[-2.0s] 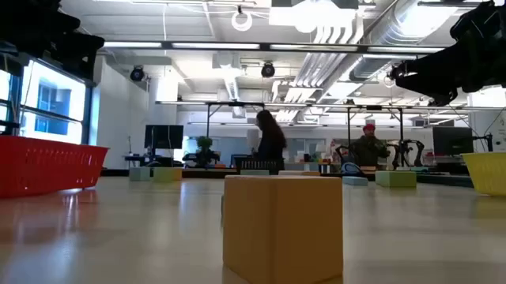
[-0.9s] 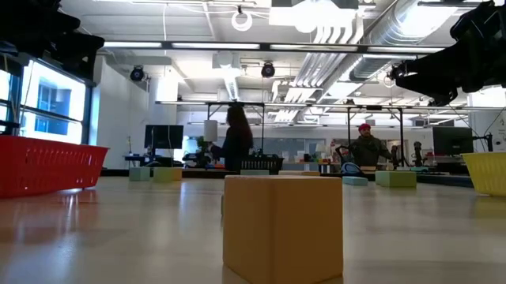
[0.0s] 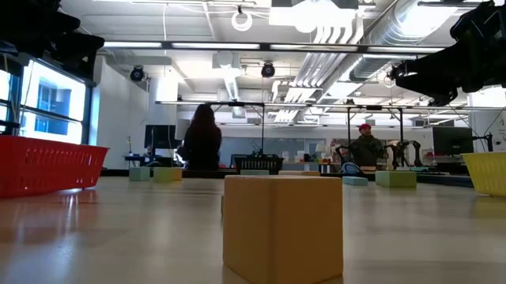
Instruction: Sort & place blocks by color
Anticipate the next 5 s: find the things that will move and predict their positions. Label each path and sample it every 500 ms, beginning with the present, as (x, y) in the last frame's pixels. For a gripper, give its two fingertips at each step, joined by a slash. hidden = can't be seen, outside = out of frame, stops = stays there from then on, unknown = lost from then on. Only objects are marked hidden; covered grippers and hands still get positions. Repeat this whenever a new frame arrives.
robot's left gripper: (100, 41)/(78, 25) (101, 39)/(79, 25) (101, 41)/(79, 26) (113, 59)/(101, 43) (119, 76)/(122, 64) (126, 69)/(134, 60) (137, 92)/(149, 86) (137, 121)/(152, 116) (130, 141)/(148, 138) (129, 156)/(148, 155) (133, 165)/(151, 165)

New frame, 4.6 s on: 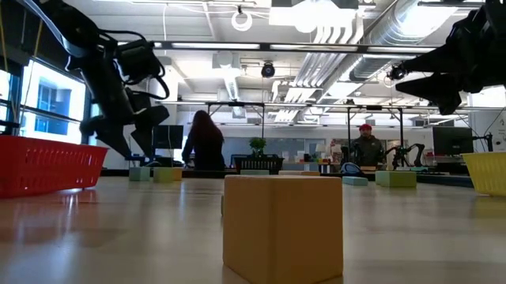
teal block: (139, 174) (140, 174) (140, 174) (137, 169) (120, 147) (102, 125) (68, 112) (47, 124) (45, 136) hidden hidden
robot's left gripper: (131, 158)/(150, 157) (132, 167)/(151, 166) (132, 174)/(149, 176) (138, 175)/(145, 176) (137, 154)/(142, 153) (103, 128)/(104, 124) (61, 120)/(59, 113) (50, 131)/(48, 126) (47, 147)/(47, 144) (47, 152)/(48, 148) (75, 130)/(74, 120)
robot's right gripper: (403, 69)/(397, 87) (401, 71)/(396, 88) (401, 71)/(396, 88) (397, 74)/(396, 92) (395, 66)/(396, 84) (395, 54)/(397, 72) (382, 43)/(386, 60) (347, 38)/(354, 58) (326, 67)/(341, 81) (295, 95)/(313, 106) (290, 130)/(312, 139)

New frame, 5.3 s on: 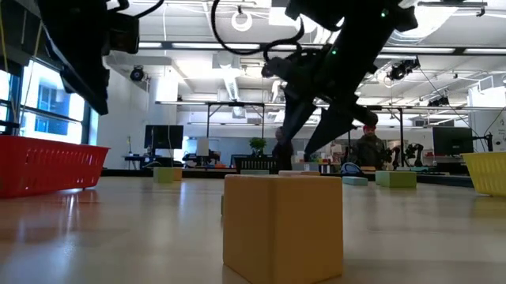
orange rectangular block: (300, 179) (300, 179) (304, 179) (344, 148) (395, 114) (463, 103) (504, 131) hidden hidden hidden hidden
robot's left gripper: (105, 113)/(104, 100) (112, 112)/(111, 99) (114, 112)/(114, 100) (115, 112)/(115, 100) (122, 109)/(122, 96) (123, 108)/(123, 96) (126, 106)/(126, 94) (132, 103)/(129, 91) (148, 105)/(152, 99) (153, 121)/(160, 119) (158, 143)/(167, 142)
robot's right gripper: (283, 147)/(305, 155) (290, 183)/(313, 187) (300, 191)/(310, 192) (335, 163)/(346, 163) (394, 120)/(405, 121) (468, 111)/(481, 109) outside outside outside (482, 101)/outside (467, 101)/(491, 100)

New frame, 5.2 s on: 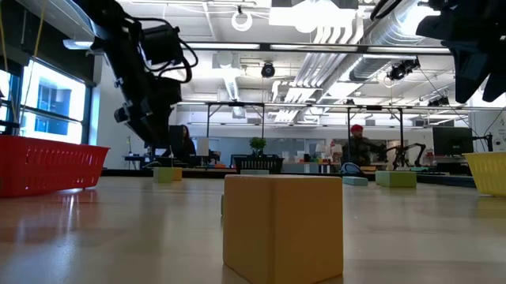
lime green block: (163, 175) (165, 174) (168, 172) (168, 175) (175, 170) (192, 157) (211, 146) (235, 144) (255, 144) (255, 150) hidden
robot's left gripper: (156, 149)/(167, 148) (161, 164)/(171, 165) (159, 173)/(169, 176) (166, 171)/(177, 173) (167, 172)/(172, 174) (170, 172)/(173, 173) (209, 137)/(212, 136) (236, 116)/(240, 114) (249, 145)/(253, 144) (247, 153)/(254, 152) (245, 152)/(253, 150)
robot's right gripper: (464, 102)/(487, 100) (462, 103)/(486, 101) (462, 103)/(486, 101) (462, 103)/(486, 101) (462, 103)/(486, 102) (462, 103)/(486, 102) (460, 103)/(484, 102) (435, 102)/(457, 102) (423, 108)/(445, 107) (432, 116)/(454, 117) (456, 107)/(479, 115)

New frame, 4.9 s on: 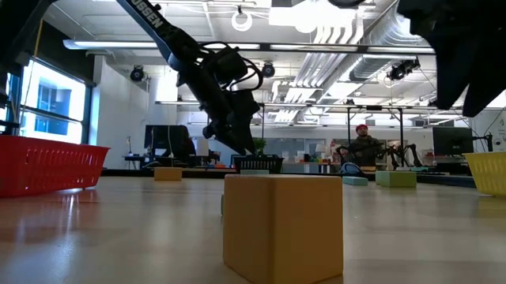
robot's left gripper: (246, 153)/(254, 151) (246, 133)/(254, 130) (243, 117)/(247, 109) (240, 87)/(242, 71) (211, 37)/(199, 3) outside (192, 17)/outside (195, 30)/(181, 7) (192, 51)/(182, 35) (200, 67)/(194, 56) (186, 87)/(176, 76)
robot's right gripper: (447, 111)/(470, 117) outside outside outside outside outside outside outside outside outside outside

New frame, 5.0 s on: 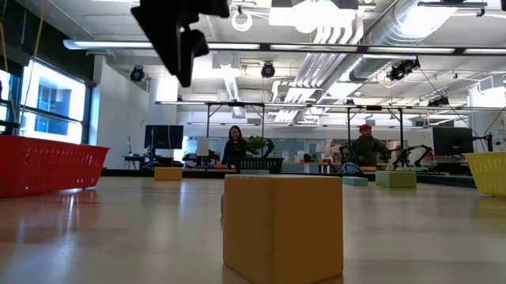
teal block: (255, 180) (255, 180) (255, 180) (255, 180) (255, 180) (255, 180) (255, 180) (254, 180) (252, 180) (242, 170) (211, 129)
robot's left gripper: (186, 87)/(176, 76) (196, 98)/(187, 87) (194, 95)/(182, 83) (207, 82)/(188, 74) (211, 82)/(188, 76) (251, 84)/(229, 83) (265, 137)/(249, 142) (260, 176)/(242, 184) (268, 180)/(252, 186) (252, 181)/(244, 181) (207, 116)/(193, 110)
robot's right gripper: outside outside outside outside (477, 98)/(497, 94) (449, 92)/(468, 90) (444, 92)/(463, 91) (440, 91)/(460, 91) (440, 91)/(459, 91) (439, 91)/(459, 91) (427, 88)/(446, 89)

